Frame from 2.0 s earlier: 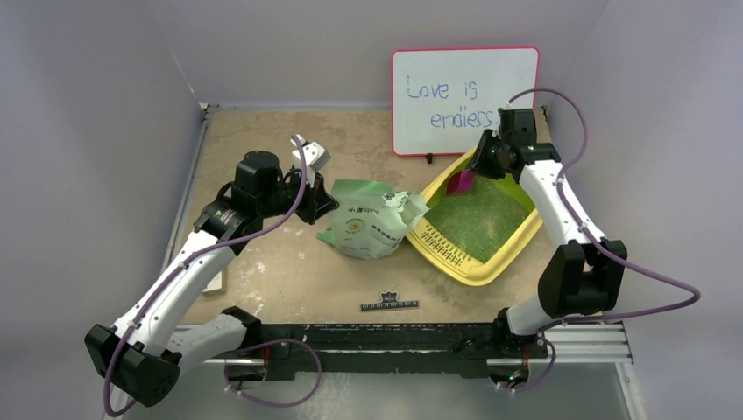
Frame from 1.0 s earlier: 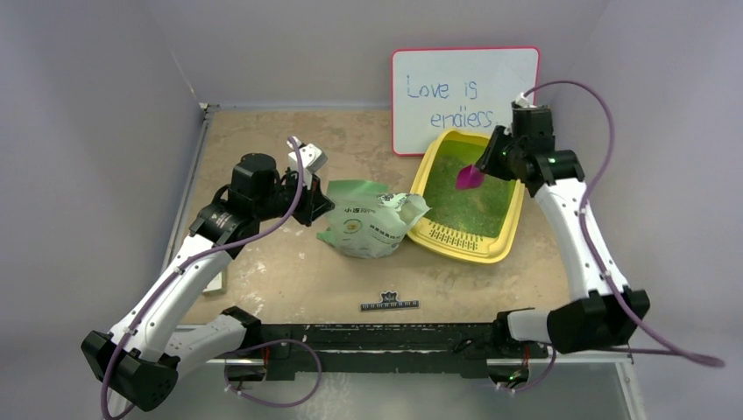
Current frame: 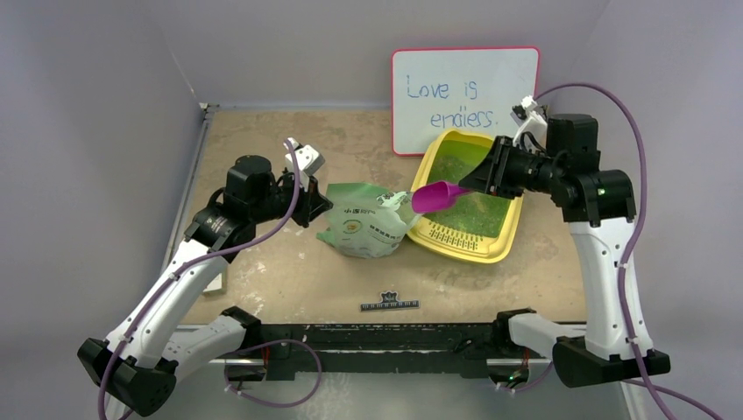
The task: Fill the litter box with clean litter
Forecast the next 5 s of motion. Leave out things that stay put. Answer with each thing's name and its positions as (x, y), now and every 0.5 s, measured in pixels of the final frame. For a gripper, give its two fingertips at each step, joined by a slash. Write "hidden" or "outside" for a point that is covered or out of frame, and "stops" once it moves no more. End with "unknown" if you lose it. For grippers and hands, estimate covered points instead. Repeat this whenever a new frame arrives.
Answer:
magenta scoop: (441, 195) (421, 206) (405, 211) (395, 216) (390, 216) (387, 213) (382, 211) (394, 205) (410, 202) (417, 204) (418, 205)
robot's left gripper: (332, 202)/(333, 203) (333, 205)/(334, 205) (337, 208)/(344, 216) (335, 212)/(335, 212) (337, 207)/(338, 208) (341, 203)/(349, 210) (358, 201)/(360, 203) (353, 197)/(354, 197) (346, 194)/(347, 195) stops
robot's right gripper: (462, 182)/(468, 183) (432, 192)/(438, 193) (402, 197)/(410, 196) (389, 201)/(397, 200) (386, 201)/(392, 202) (384, 201)/(389, 203) (385, 201)/(389, 205) (399, 195)/(400, 198) (422, 195)/(424, 198) (433, 194)/(434, 198) (437, 194)/(437, 198)

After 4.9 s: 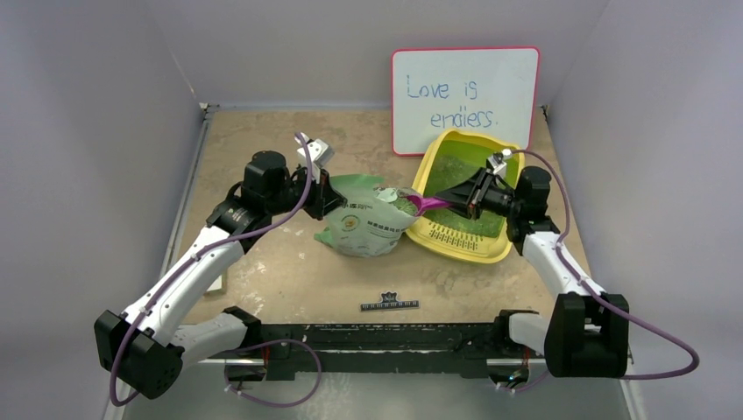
magenta scoop: (418, 205) (422, 203) (425, 201) (425, 204) (426, 207) (429, 208) (432, 208) (437, 209) (445, 210) (451, 207) (452, 203)
robot's right gripper: (436, 194)/(437, 198) (441, 195)/(442, 199) (441, 191)/(443, 195) (437, 190)/(439, 194) (442, 198)/(443, 202) (459, 197)/(458, 202) (458, 199)/(457, 203) (463, 200)/(463, 205) (476, 202)/(475, 207) (482, 200)/(481, 205) (485, 197)/(483, 202)

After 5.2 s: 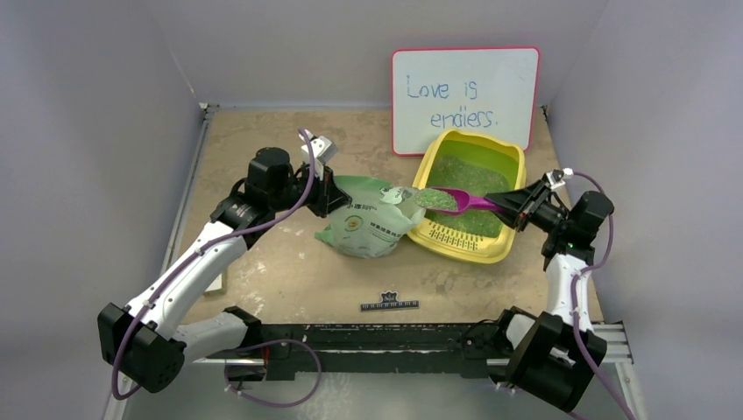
magenta scoop: (453, 202) (457, 196) (473, 187) (488, 178) (502, 180) (513, 188) (523, 186) (532, 182) (534, 182) (529, 183) (526, 168)
robot's right gripper: (486, 195)/(485, 200) (491, 191)/(489, 195) (503, 185)/(501, 189) (520, 177)/(518, 182) (531, 177)/(530, 182) (540, 186)/(540, 192) (548, 186)/(549, 192) (558, 178)/(559, 184) (560, 178)/(561, 184) (555, 180)/(556, 186) (550, 161)/(552, 167)

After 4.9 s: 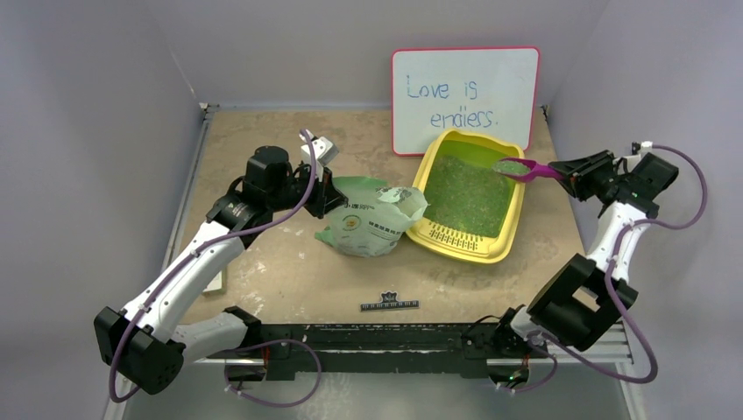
magenta scoop: (526, 169) (528, 159) (526, 160) (507, 161) (486, 201) (493, 218) (509, 217) (523, 198) (489, 185) (467, 183) (453, 194)
robot's right gripper: (551, 164)/(552, 170) (553, 153)/(555, 159) (548, 152)/(550, 158) (529, 152)/(531, 158) (508, 192)/(511, 197) (506, 213)/(510, 218) (535, 204)/(541, 209) (540, 186)/(546, 190) (514, 175)/(519, 178) (496, 170)/(500, 172) (480, 180)/(483, 182)

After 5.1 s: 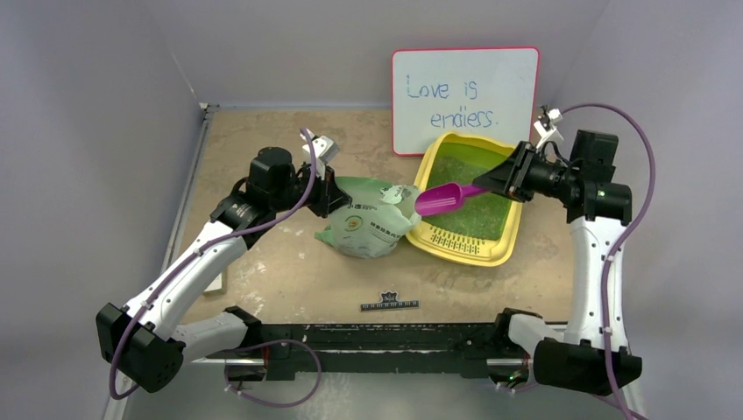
magenta scoop: (449, 197) (441, 201) (413, 203) (405, 202) (398, 200) (394, 200) (397, 200) (398, 199) (396, 197) (396, 196) (402, 199)
robot's right gripper: (475, 181)/(479, 183) (461, 181)/(466, 183) (412, 185)/(419, 185) (404, 188)/(411, 187) (394, 188)/(401, 188) (386, 187)/(392, 187) (391, 186)/(398, 186) (399, 185)/(406, 185) (389, 184)/(396, 185) (389, 184)/(396, 185) (403, 183)/(410, 183)

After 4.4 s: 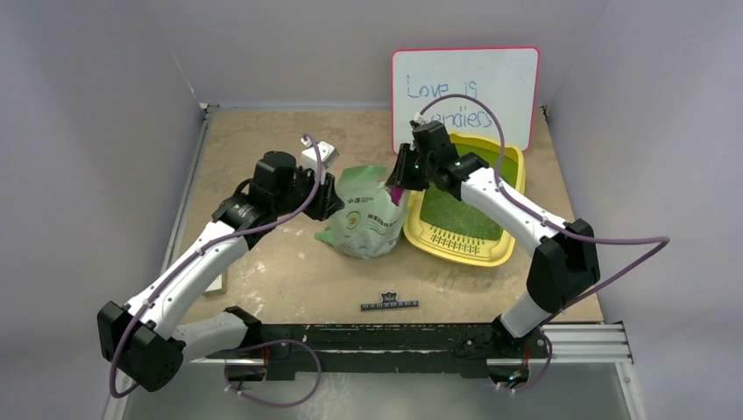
magenta scoop: (395, 196) (401, 199) (406, 201) (402, 206) (402, 208) (403, 208) (404, 206) (403, 202) (393, 206) stops
robot's right gripper: (389, 184)/(395, 185) (399, 185)/(406, 185) (402, 182)/(410, 181) (398, 183)/(406, 183) (401, 201)/(409, 200) (403, 209)/(411, 208) (407, 196)/(415, 195) (398, 190)/(405, 189) (394, 197)/(401, 196) (396, 196)/(403, 195) (395, 202)/(401, 202)

